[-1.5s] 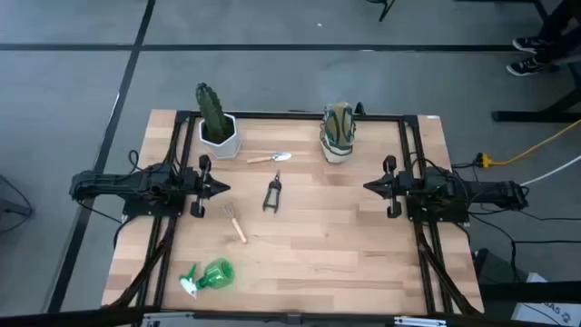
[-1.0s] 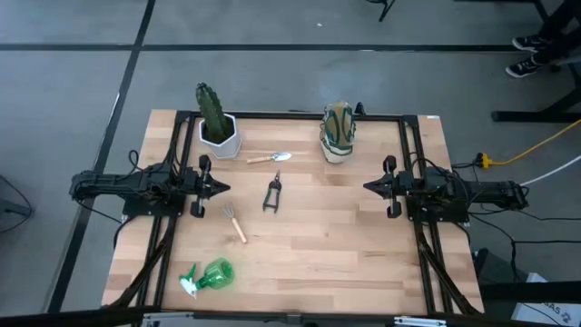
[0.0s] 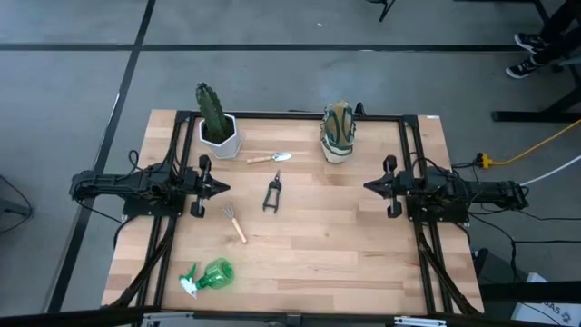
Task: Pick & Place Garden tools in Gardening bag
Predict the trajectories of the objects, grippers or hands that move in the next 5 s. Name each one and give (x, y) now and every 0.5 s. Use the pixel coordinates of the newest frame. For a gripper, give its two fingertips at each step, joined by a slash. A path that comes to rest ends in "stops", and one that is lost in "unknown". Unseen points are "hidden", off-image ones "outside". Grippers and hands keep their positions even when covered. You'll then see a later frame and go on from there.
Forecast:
robot's right gripper: (364, 186)/(364, 185) (375, 171)/(375, 171) (359, 171)/(359, 171) (332, 175)/(332, 174) (309, 172)/(309, 171) (292, 157)/(292, 157) (291, 155)/(291, 155) (287, 150)/(287, 149) (279, 152)/(280, 139) (272, 156)/(272, 144) (267, 161)/(267, 151)

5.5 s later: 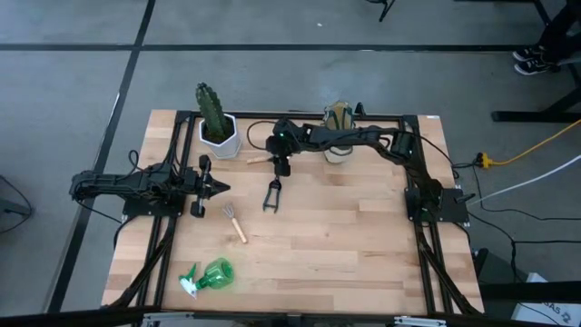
robot's right gripper: (269, 160)/(269, 151) (270, 160)/(270, 151) (274, 160)/(274, 154) (284, 164)/(283, 159) (287, 163)/(287, 158) (283, 146)/(283, 142) (285, 145)/(285, 145) (288, 149)/(287, 149) (290, 164)/(290, 163) (301, 170)/(300, 170) (283, 164)/(283, 164)

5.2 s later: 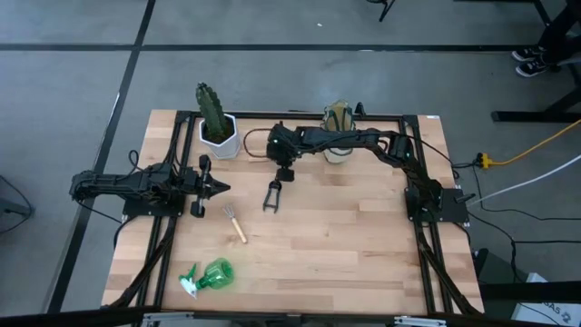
robot's left gripper: (230, 188)/(230, 188) (230, 187)/(230, 188) (230, 188)/(230, 188) (230, 187)/(230, 188) (230, 187)/(230, 188) (230, 187)/(230, 188) (230, 187)/(230, 188) (230, 187)/(230, 188) (228, 184)/(228, 184) (238, 175)/(238, 181) (260, 161)/(263, 171)
robot's right gripper: (276, 161)/(276, 161) (273, 151)/(273, 151) (279, 153)/(279, 152) (285, 155)/(285, 154) (285, 156)/(285, 156) (286, 156)/(286, 156) (284, 161)/(284, 161) (294, 168)/(294, 168) (313, 164)/(313, 164) (322, 169)/(322, 169) (323, 171)/(323, 170)

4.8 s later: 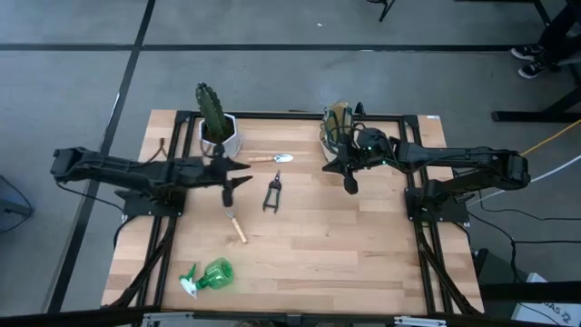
small trowel with wooden handle: (271, 159) (271, 159) (271, 159) (271, 162) (271, 163) (275, 158) (285, 145) (303, 134) (311, 132) (315, 131) (318, 127)
robot's left gripper: (252, 166)/(255, 176) (268, 156)/(272, 166) (275, 156)/(277, 166) (272, 156)/(273, 165) (270, 160)/(271, 166) (271, 162)/(271, 165) (283, 145)/(283, 148) (306, 130)/(307, 134) (320, 126)/(321, 130) (324, 127)/(325, 131) (329, 119)/(330, 123)
robot's right gripper: (323, 170)/(323, 169) (324, 171)/(323, 171) (326, 174)/(326, 173) (327, 175)/(327, 174) (328, 176)/(328, 175) (329, 176)/(329, 176) (350, 169)/(350, 169) (373, 144)/(373, 144) (375, 134)/(375, 134) (364, 131)/(365, 131) (346, 134)/(346, 134)

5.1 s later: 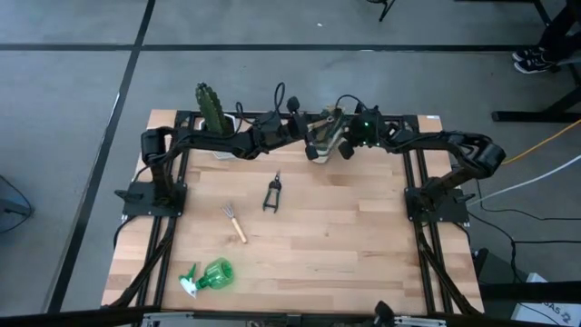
small trowel with wooden handle: (319, 126) (318, 128) (316, 137) (307, 135) (306, 132) (307, 130) (309, 132) (310, 133) (311, 133) (317, 135) (325, 136)
green and beige gardening bag: (325, 134) (311, 137) (308, 138) stops
robot's left gripper: (329, 117)/(330, 120) (331, 121)/(332, 124) (322, 130)/(324, 134) (312, 130)/(314, 134) (314, 132)/(316, 136) (309, 128)/(311, 131) (310, 129)/(312, 132) (310, 128)/(313, 132) (310, 130)/(313, 137) (306, 134)/(308, 145) (303, 133)/(306, 142)
robot's right gripper: (341, 135)/(342, 135) (325, 147)/(325, 147) (329, 147)/(329, 146) (324, 141)/(325, 134) (319, 145)/(319, 134) (318, 130)/(320, 121) (318, 129)/(320, 120) (319, 126)/(319, 124) (319, 129)/(319, 129) (334, 130)/(334, 130) (339, 133)/(339, 133)

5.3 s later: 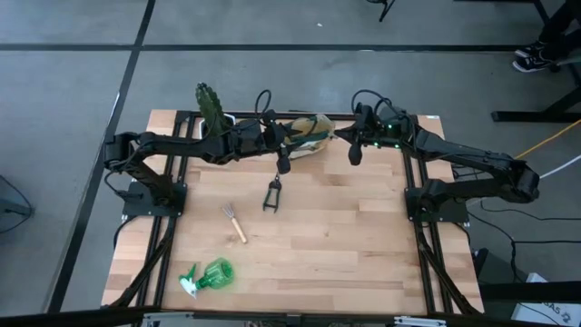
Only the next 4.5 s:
small trowel with wooden handle: (330, 137) (327, 138) (322, 141) (317, 143) stops
robot's left gripper: (302, 132)/(305, 141) (302, 133)/(305, 142) (302, 133)/(305, 142) (303, 133)/(305, 142) (303, 133)/(305, 142) (303, 133)/(305, 142) (291, 157)/(292, 166) (279, 177)/(281, 184) (277, 184)/(279, 191) (271, 184)/(275, 190)
robot's right gripper: (334, 132)/(334, 132) (331, 133)/(331, 133) (327, 136)/(327, 136) (321, 140)/(321, 140) (319, 138)/(320, 135) (320, 138)/(323, 129) (320, 139)/(323, 129) (320, 138)/(323, 129) (325, 133)/(328, 123) (327, 143)/(329, 132)

